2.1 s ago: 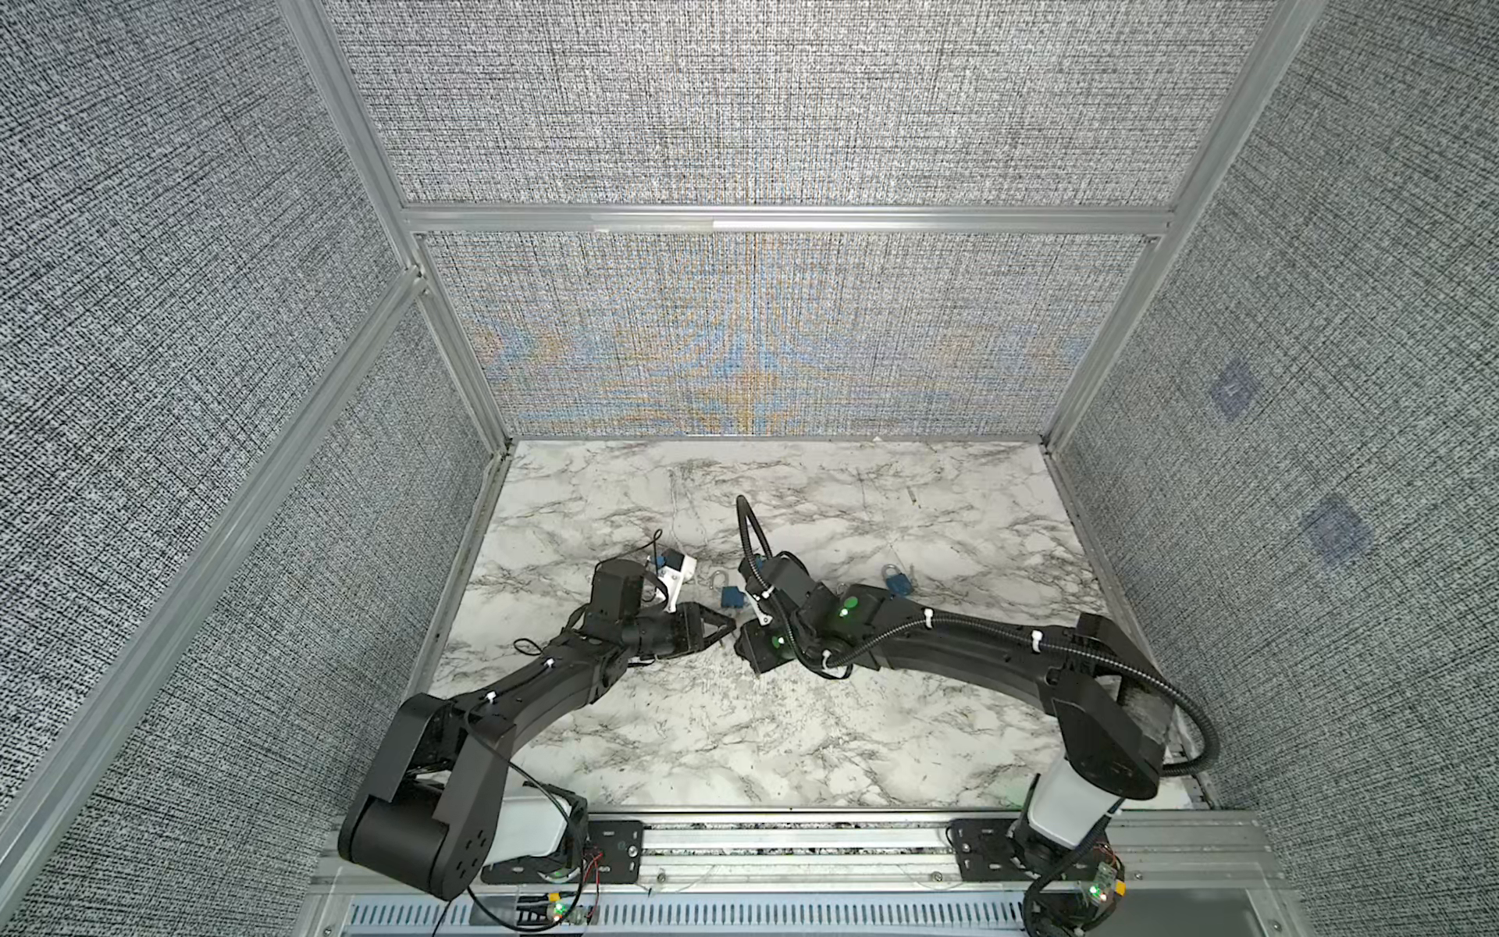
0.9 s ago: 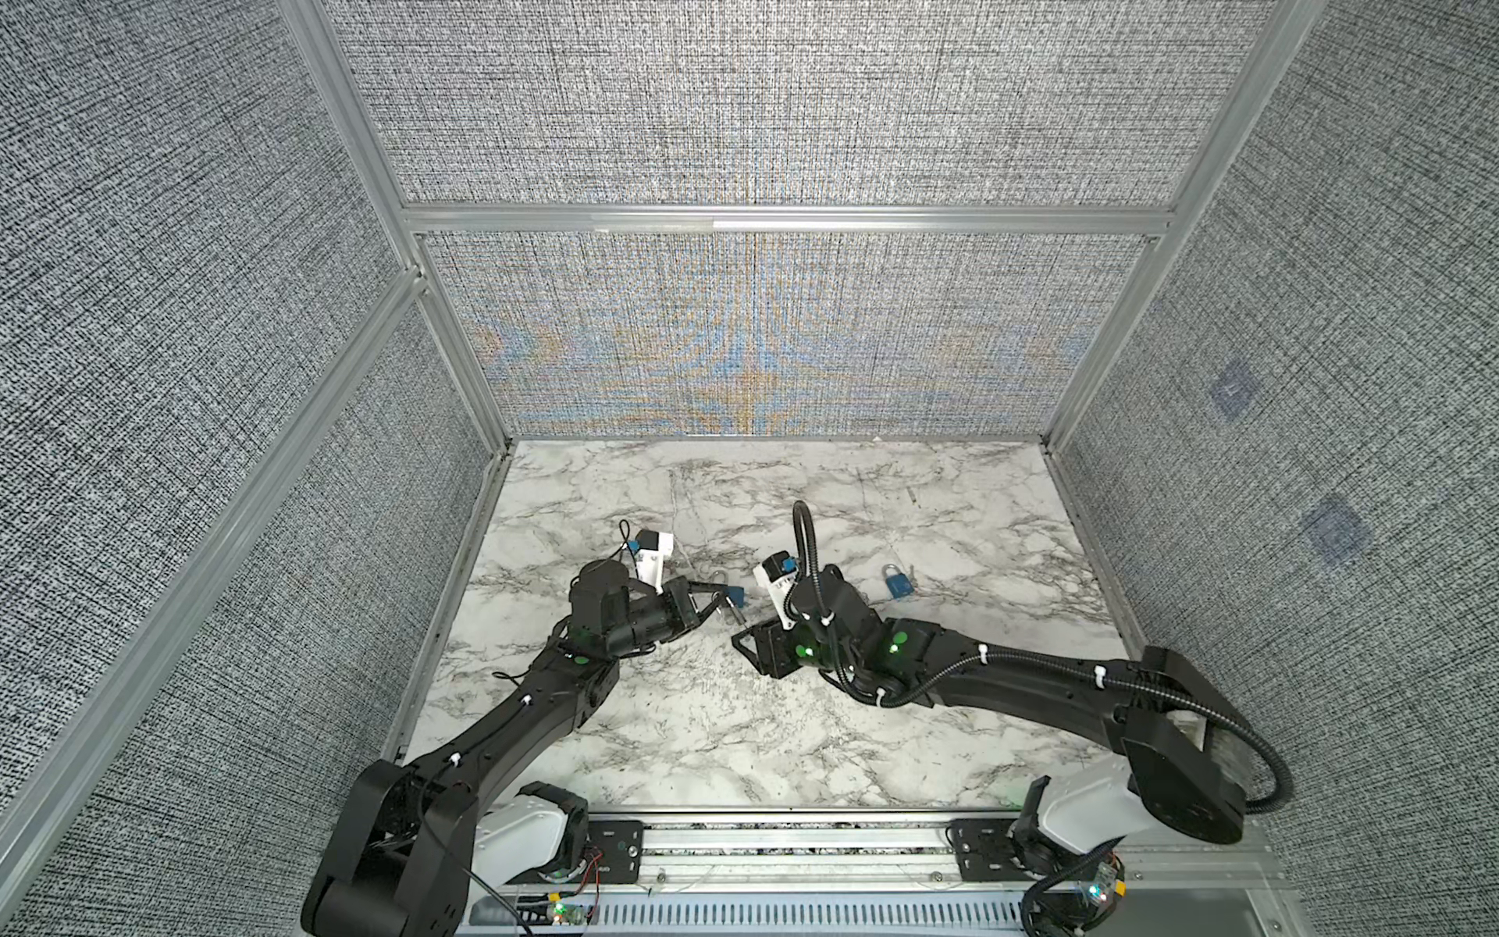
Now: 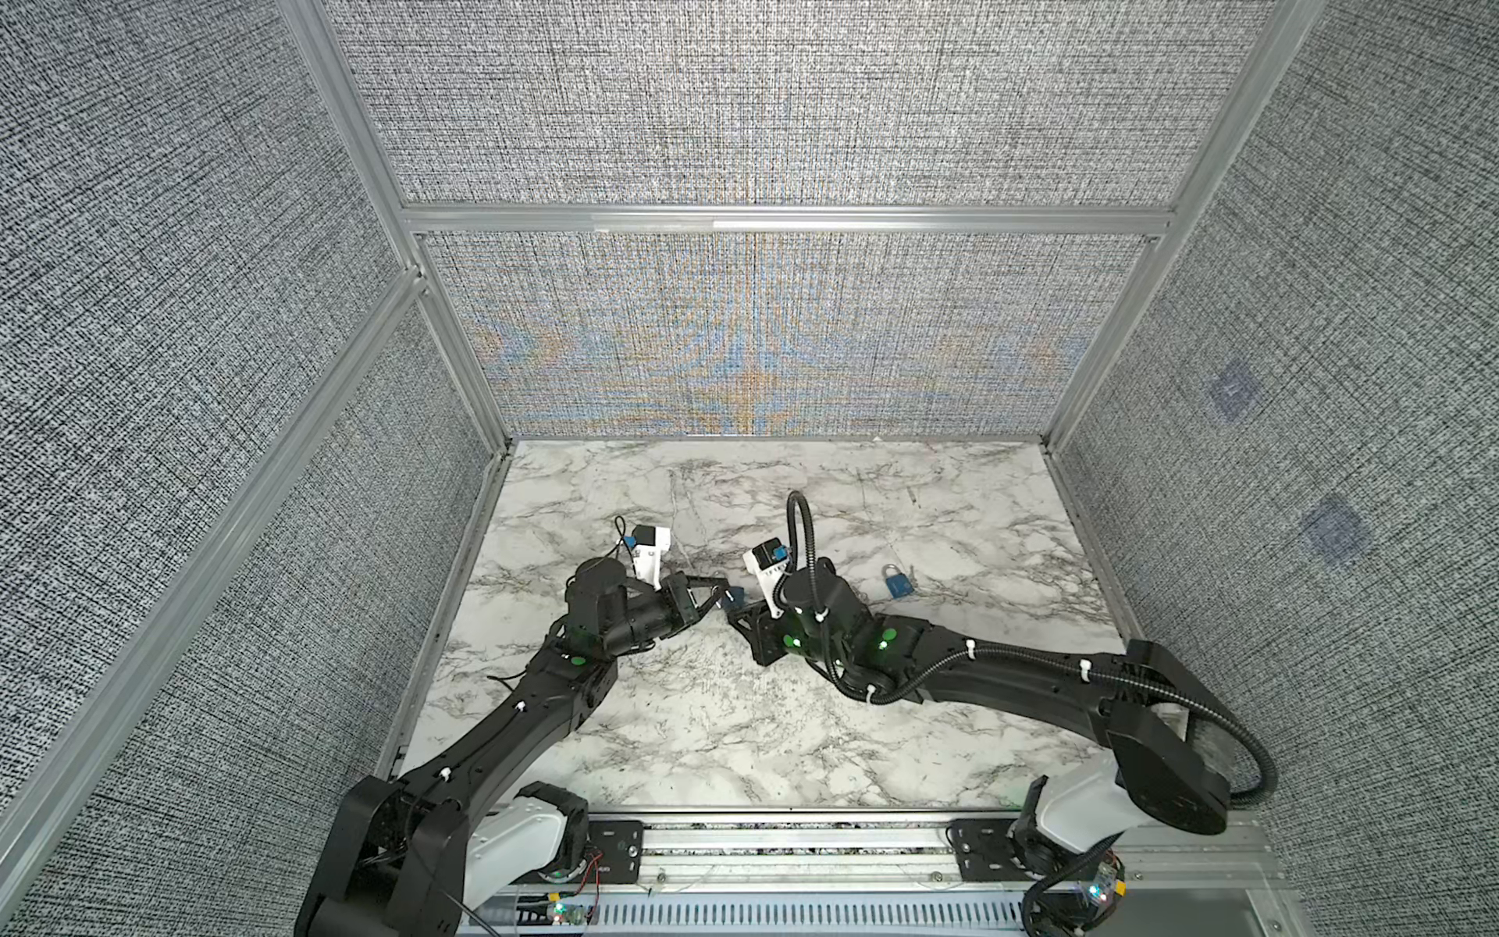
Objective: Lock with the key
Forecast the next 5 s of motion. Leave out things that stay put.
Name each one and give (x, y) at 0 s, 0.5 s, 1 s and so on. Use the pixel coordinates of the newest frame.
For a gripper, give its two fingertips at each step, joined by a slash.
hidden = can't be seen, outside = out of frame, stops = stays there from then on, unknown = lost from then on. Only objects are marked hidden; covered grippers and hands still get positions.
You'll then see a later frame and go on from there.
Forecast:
black padlock: (733, 604) (741, 603) (762, 615) (771, 630) (776, 626) stops
left gripper: (726, 581)/(726, 586) (728, 575)/(728, 580) (735, 579)/(735, 586) (753, 598)/(753, 603) (760, 604)/(760, 609) (765, 603)/(765, 608) stops
right gripper: (728, 614)/(733, 621) (738, 608)/(742, 617) (764, 620)/(767, 629) (772, 634)/(774, 643) (776, 628)/(779, 635) stops

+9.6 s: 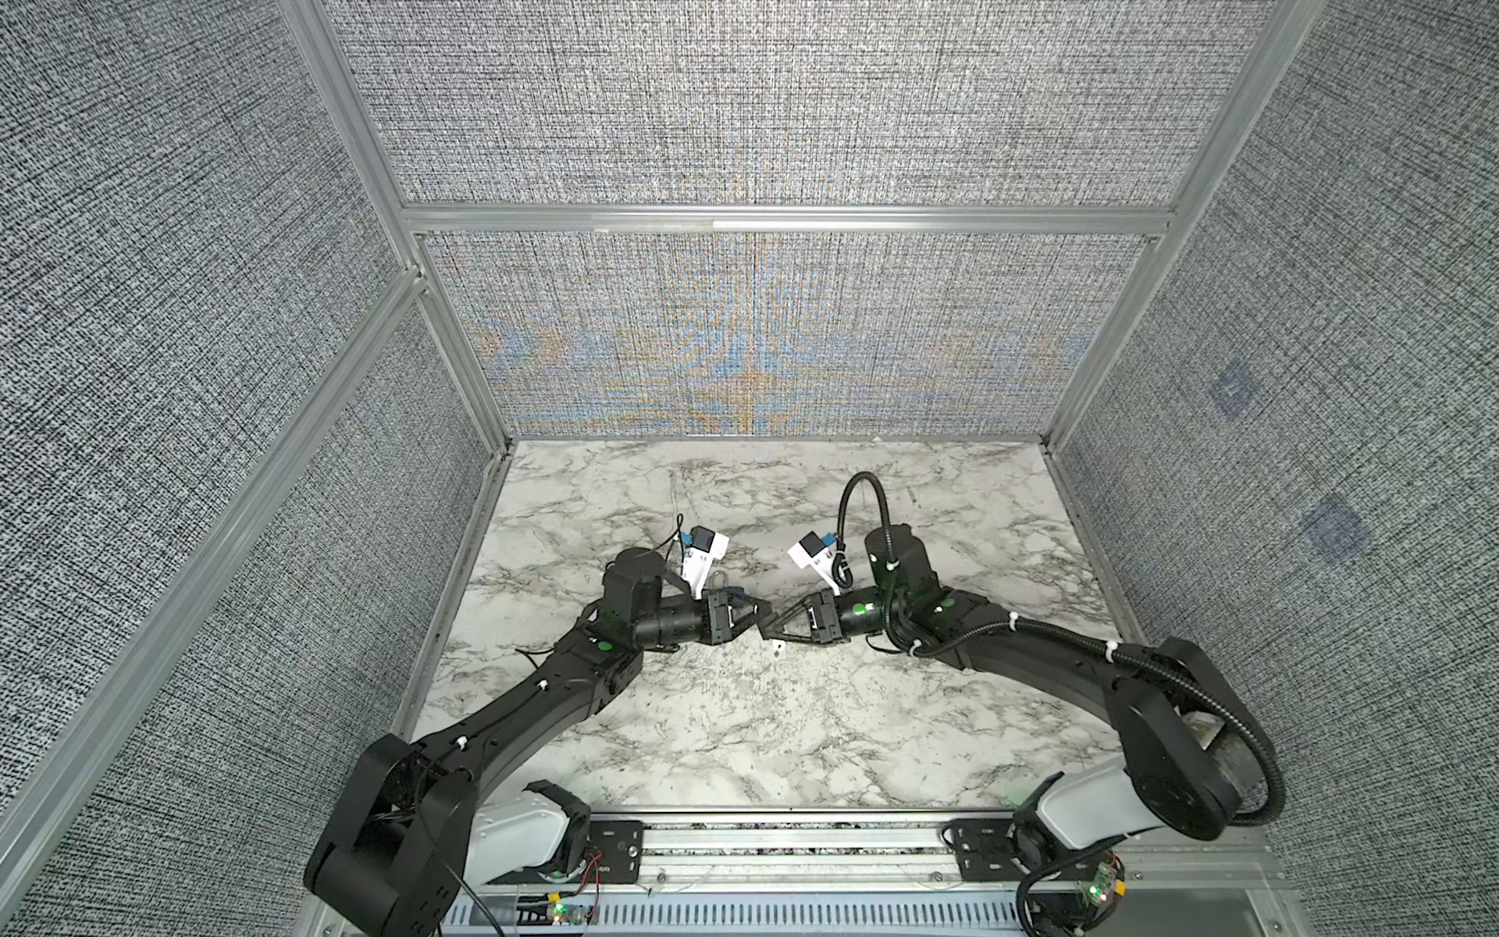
black padlock: (766, 618) (768, 621) (766, 623) (764, 614) (764, 609) (760, 602) (758, 601) (782, 633) (828, 661) (856, 677) (856, 677)
small silver key: (778, 642) (780, 642) (778, 640) (778, 632) (777, 629) (777, 636) (795, 627) (846, 601) (884, 631) (905, 653) (898, 659)
left gripper: (768, 604)/(768, 611) (768, 604)/(768, 611) (768, 604)/(768, 609) (764, 597)/(764, 602) (761, 592)/(761, 596) (757, 584)/(757, 588) (753, 583)/(753, 588) (778, 617)/(778, 622) (826, 644)/(824, 649) (856, 660)/(853, 665) (852, 655)/(849, 663)
right gripper: (764, 628)/(764, 635) (766, 628)/(766, 635) (775, 623)/(775, 630) (774, 622)/(774, 629) (771, 623)/(772, 630) (771, 630)/(772, 636) (791, 626)/(791, 631) (842, 608)/(842, 612) (881, 636)/(881, 641) (901, 656)/(901, 661) (894, 662)/(894, 667)

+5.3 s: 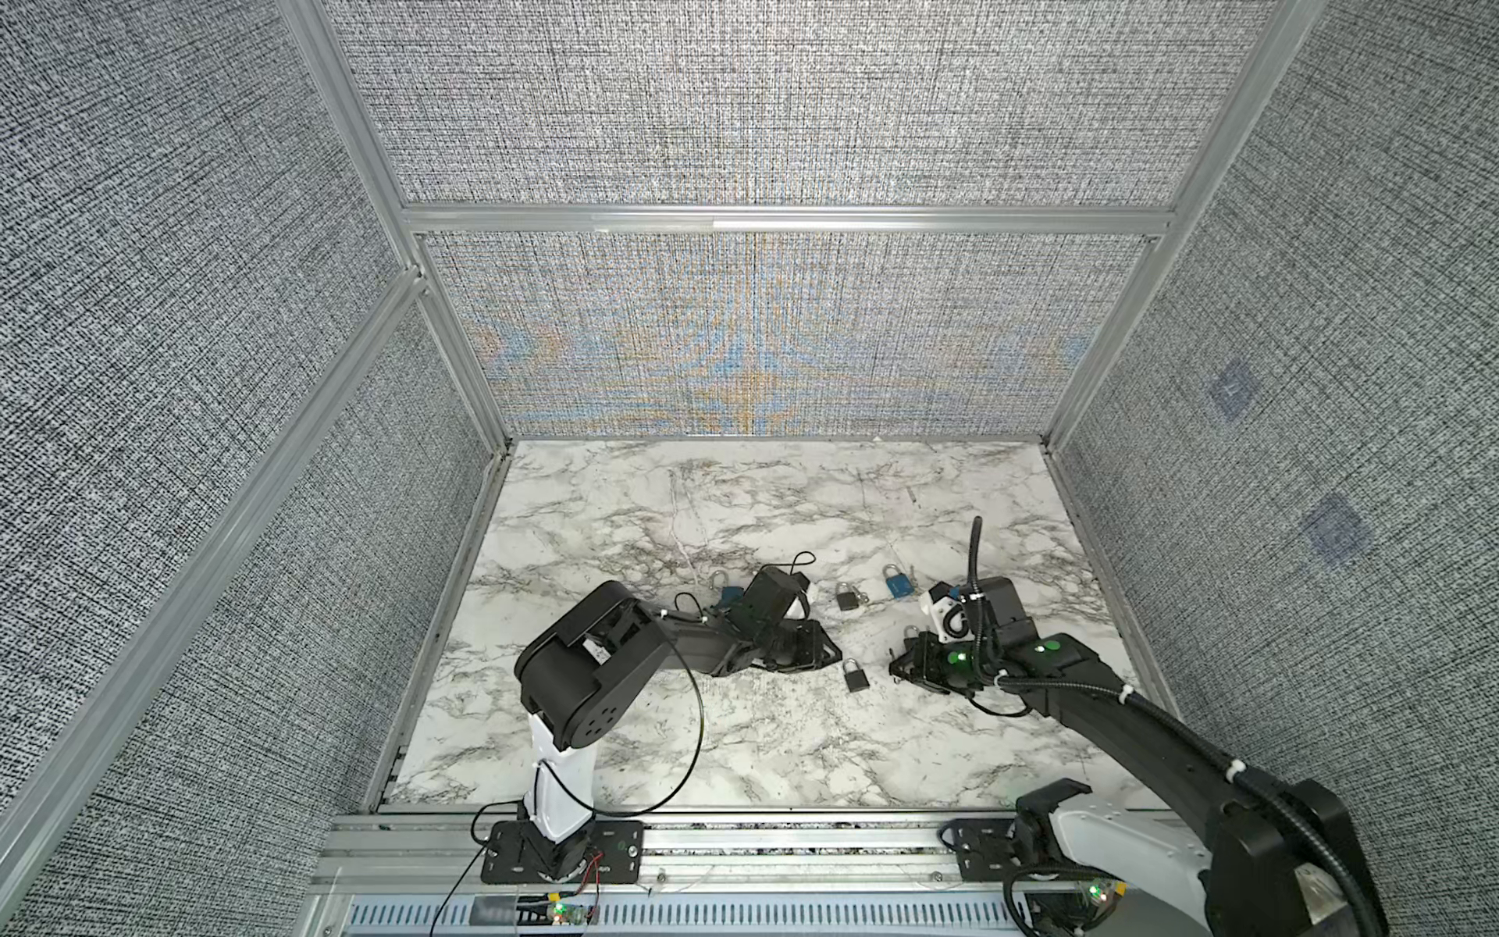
left gripper: (843, 651)/(841, 661) (822, 631)/(820, 641) (803, 618)/(801, 628) (761, 609)/(759, 618) (696, 604)/(696, 614) (682, 602)/(682, 612) (685, 608)/(685, 616) (686, 610)/(686, 617) (686, 611)/(686, 618) (688, 610)/(688, 617) (699, 604)/(699, 611)
right gripper: (890, 665)/(890, 670) (874, 667)/(875, 673) (867, 665)/(869, 675) (839, 635)/(846, 649) (749, 590)/(757, 609) (722, 596)/(734, 611) (720, 599)/(737, 612) (725, 605)/(742, 615) (734, 612)/(745, 617) (738, 615)/(749, 620) (746, 622)/(753, 627)

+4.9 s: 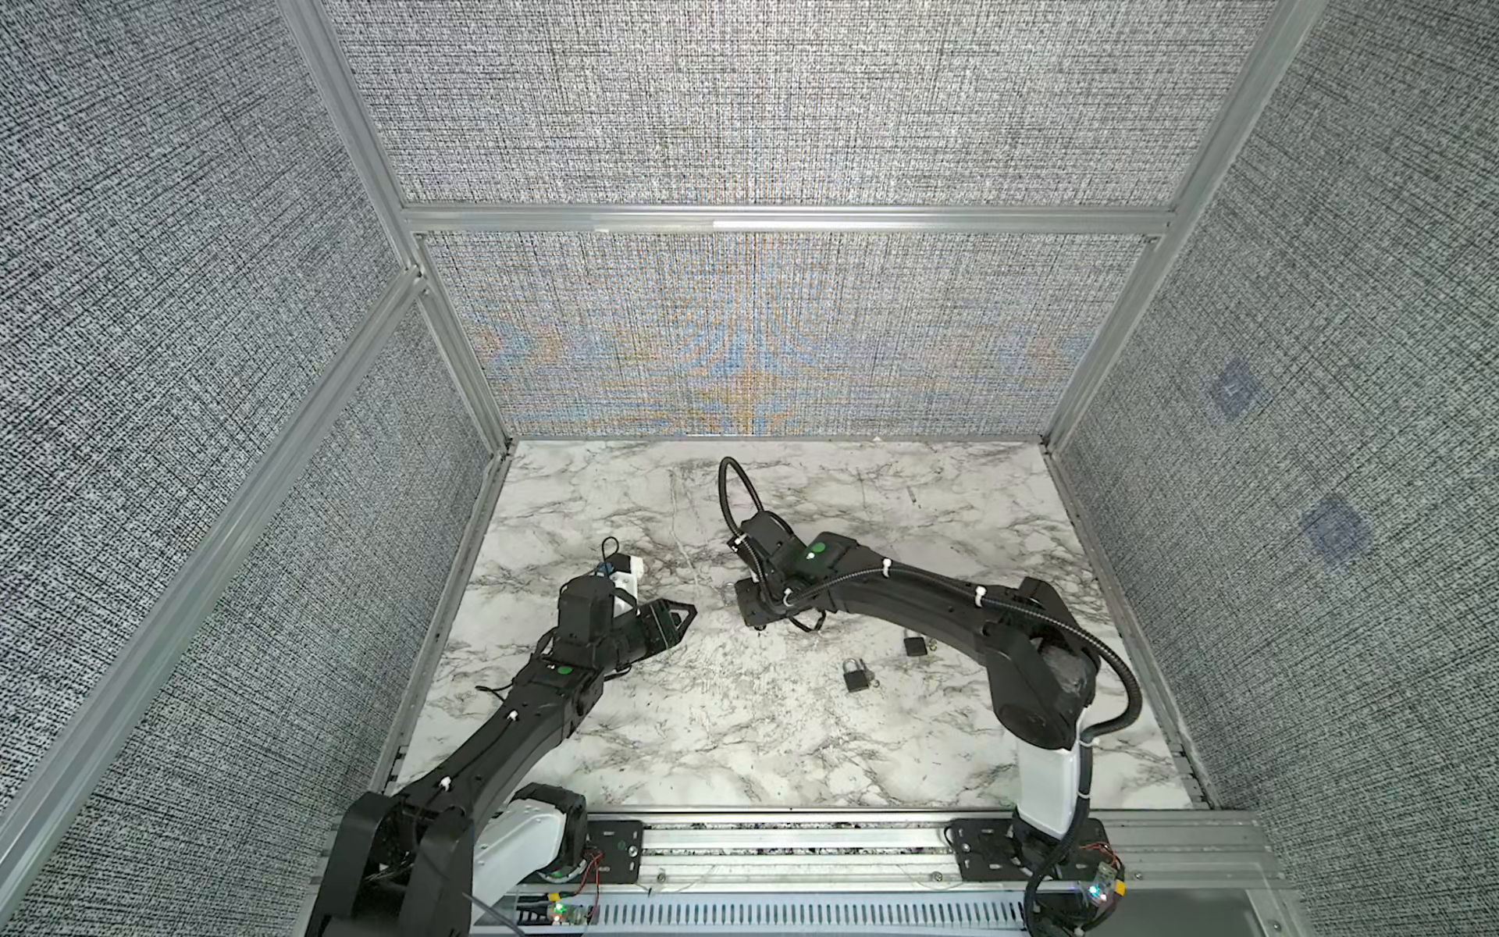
blue padlock: hidden hidden hidden (726, 632) (733, 625) (731, 602) (731, 602) (728, 597) (757, 600) (764, 637) (765, 633)
left gripper: (696, 607)/(696, 614) (714, 595)/(714, 600) (718, 598)/(718, 603) (722, 601)/(722, 606) (721, 600)/(721, 604) (717, 574)/(717, 579) (719, 572)/(719, 576) (717, 569)/(717, 574) (724, 567)/(724, 572) (749, 597)/(749, 602) (752, 603)/(752, 608)
right gripper: (747, 621)/(754, 625) (742, 628)/(749, 635) (739, 629)/(745, 637) (735, 630)/(740, 639) (731, 625)/(735, 635) (726, 623)/(731, 630) (726, 609)/(731, 616) (726, 607)/(731, 616) (761, 607)/(764, 616) (768, 642)/(771, 651) (770, 636)/(772, 645)

